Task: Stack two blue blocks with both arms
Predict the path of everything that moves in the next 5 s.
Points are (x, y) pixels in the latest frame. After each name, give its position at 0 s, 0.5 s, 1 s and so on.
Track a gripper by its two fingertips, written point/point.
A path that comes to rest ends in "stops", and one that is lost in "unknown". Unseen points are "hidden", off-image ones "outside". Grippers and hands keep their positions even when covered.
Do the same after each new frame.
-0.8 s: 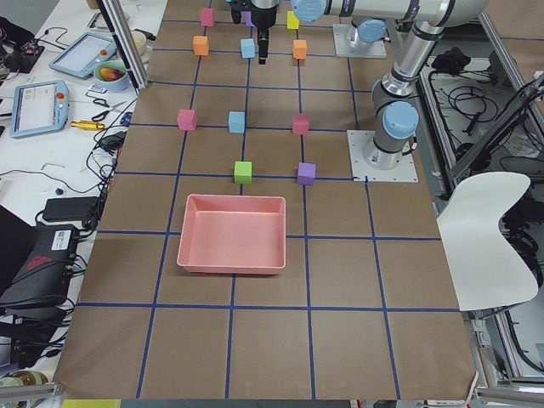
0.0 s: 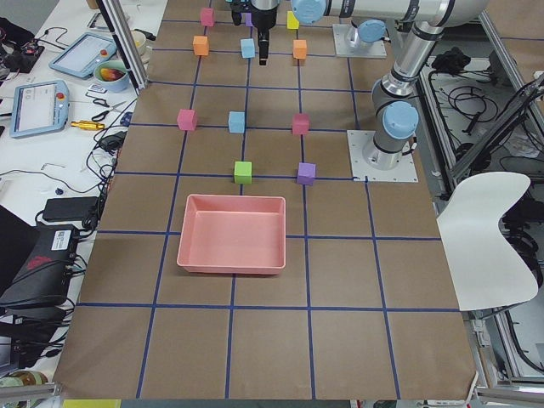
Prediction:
left gripper: (263, 65)/(264, 59) (263, 66)/(264, 60) (254, 73)/(255, 67) (245, 80)/(246, 74) (236, 89)/(237, 83) (227, 103)/(228, 97) (225, 112)/(226, 105) (229, 117)/(230, 110) (232, 122)/(233, 114) (234, 124)/(234, 116) (235, 127)/(235, 118)
right gripper: outside outside outside outside outside (246, 51)/(246, 44) (250, 55)/(250, 48) (258, 61)/(258, 55) (267, 68)/(267, 61) (270, 74)/(270, 67) (273, 79)/(273, 72)

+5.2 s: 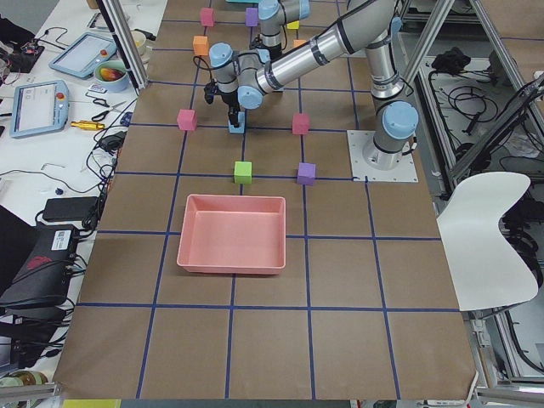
light blue block: (236, 122) (237, 112) (237, 102) (238, 91) (257, 65) (270, 64) (273, 68) (275, 72) stops
left gripper: (235, 127)/(235, 119) (236, 117)/(236, 108) (236, 106)/(237, 98) (237, 95)/(237, 87) (257, 69)/(257, 61) (270, 68)/(270, 60) (273, 72)/(273, 64) (275, 77)/(275, 69) (266, 76)/(266, 68) (251, 71)/(251, 65) (236, 67)/(237, 61)
right gripper: (274, 81)/(274, 74) (267, 67)/(267, 60) (261, 53)/(261, 47) (255, 39)/(255, 33) outside outside outside outside outside outside outside

